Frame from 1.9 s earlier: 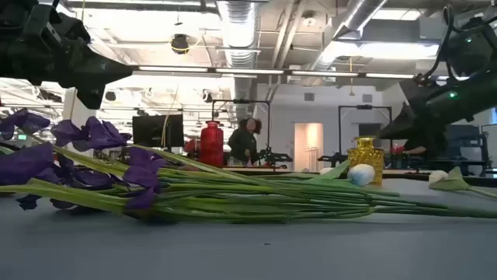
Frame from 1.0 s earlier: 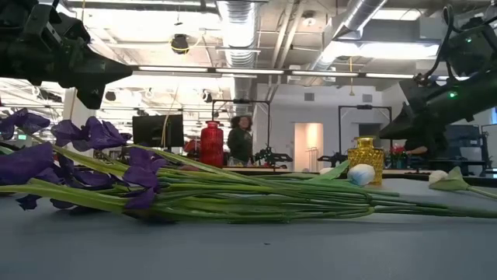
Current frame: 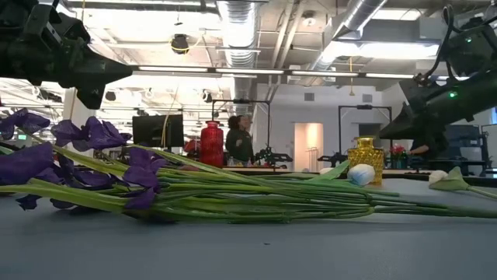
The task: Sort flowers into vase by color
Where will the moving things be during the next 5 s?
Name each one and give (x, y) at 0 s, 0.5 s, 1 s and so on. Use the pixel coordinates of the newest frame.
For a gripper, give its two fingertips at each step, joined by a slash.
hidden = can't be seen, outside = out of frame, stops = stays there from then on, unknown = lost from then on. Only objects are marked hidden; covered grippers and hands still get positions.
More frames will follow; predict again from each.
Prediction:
white tulip: (460, 184) (460, 184) (460, 184) (460, 184) (460, 184) (460, 185) (460, 185) (454, 178) (440, 160) (426, 142) (394, 103)
robot's left gripper: (131, 73)/(131, 73) (132, 74)/(132, 74) (130, 73)/(130, 73) (133, 72)/(133, 72) (135, 77)/(133, 67) (152, 78)/(151, 66) (162, 78)/(162, 67) (163, 78)/(163, 66) (162, 78)/(162, 65) (161, 82)/(161, 70) (161, 82)/(162, 71)
robot's right gripper: (380, 139)/(381, 140) (380, 139)/(381, 140) (380, 139)/(381, 140) (369, 114)/(370, 116) (374, 74)/(375, 77) (448, 118)/(452, 120) (474, 168)/outside (460, 199)/(488, 197) (473, 202)/(473, 202) (413, 144)/(413, 144) (362, 76)/(363, 77)

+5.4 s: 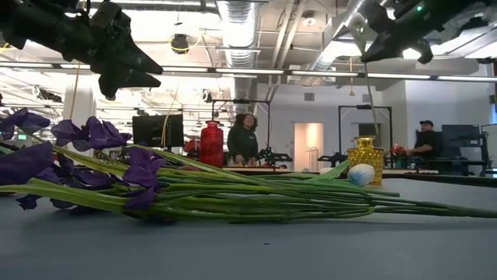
white tulip: (365, 68) (358, 68) (351, 86) (348, 93) stops
robot's left gripper: (161, 83)/(163, 72) (157, 91)/(161, 79) (155, 96)/(160, 84) (155, 97)/(159, 84) (154, 97)/(159, 85) (155, 94)/(158, 80) (165, 85)/(162, 68) (90, 112)/(92, 95) outside outside outside
robot's right gripper: (363, 59)/(363, 59) (355, 64)/(355, 64) (347, 79)/(347, 79) (344, 95)/(344, 95) (354, 96)/(357, 97) (369, 105)/(376, 108) (377, 90)/(383, 102) (381, 89)/(385, 103) (360, 100)/(361, 112) (367, 101)/(365, 113) (367, 102)/(366, 114)

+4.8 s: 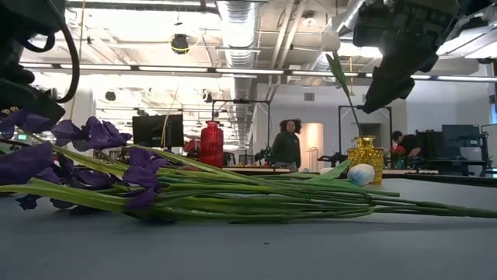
blue and white tulip: hidden hidden (142, 41) (220, 17) (243, 7) (247, 12) (246, 13) (273, 10) (338, 8) (374, 26) (377, 47)
robot's left gripper: outside outside (160, 35)/(160, 35) outside outside outside outside (249, 2)/outside (229, 29)/(228, 8) (226, 35)/(226, 13) (226, 36)/(227, 13)
robot's right gripper: (368, 102)/(366, 114) (366, 100)/(364, 112) (338, 52)/(341, 72) outside outside/(257, 11) (238, 4)/(243, 27) (241, 14)/(242, 14) (259, 2)/(259, 2) (342, 4)/(342, 4) (380, 31)/(380, 31) (380, 62)/(380, 62)

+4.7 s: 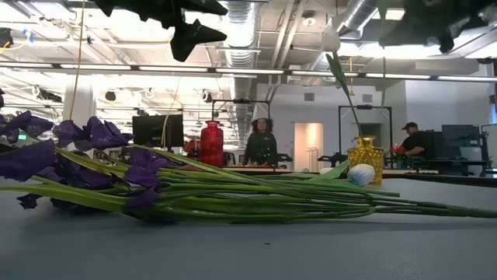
blue and white tulip: (383, 37) (373, 53) (363, 68) (357, 82) (350, 95) (337, 103) stops
robot's left gripper: (226, 35)/(226, 13) (226, 36)/(227, 13) (224, 36)/(225, 12) (223, 37)/(223, 13) (223, 37)/(223, 12) (223, 37)/(223, 12) (231, 44)/(232, 21) (264, 97)/(268, 90) (262, 155)/(264, 154) (237, 171)/(238, 173) (232, 180)/(232, 181)
robot's right gripper: (380, 46)/(381, 46) (374, 56)/(374, 56) (362, 73)/(362, 73) (356, 92)/(356, 92) (356, 102)/(362, 102) (361, 97)/(371, 100) (380, 76)/(385, 91) (391, 64)/(396, 83) (388, 74)/(393, 93) (382, 71)/(388, 91) (386, 70)/(391, 90)

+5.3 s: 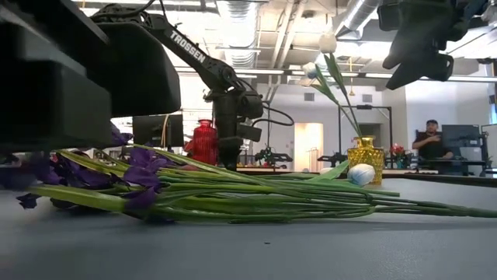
white tulip: (289, 173) (292, 159) (297, 119) (294, 75) hidden hidden hidden hidden hidden hidden hidden
robot's left gripper: (232, 181)/(232, 182) (238, 168)/(238, 168) (258, 119)/(258, 119) (257, 60)/(257, 60) outside outside outside outside outside outside outside
robot's right gripper: (386, 70)/(390, 90) (386, 70)/(390, 90) (386, 70)/(390, 90) (374, 65)/(378, 85) outside outside outside outside outside outside outside

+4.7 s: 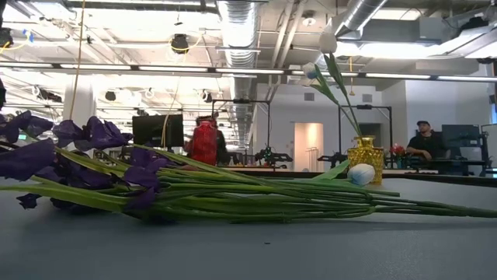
white tulip: hidden hidden hidden (337, 6) (354, 30) (367, 58) (370, 80) (373, 94) (379, 95) stops
robot's left gripper: outside outside outside outside (217, 8)/outside (203, 10)/outside (203, 10)/outside (203, 10)/outside (204, 9)/outside (216, 29)/(216, 16) (225, 91)/(220, 79)
robot's right gripper: outside outside outside outside (356, 53)/(357, 53) (357, 86)/(358, 86) (360, 108)/(362, 109) (367, 120)/(374, 123) (388, 107)/(399, 116) (396, 67)/(404, 94) (373, 57)/(380, 94)

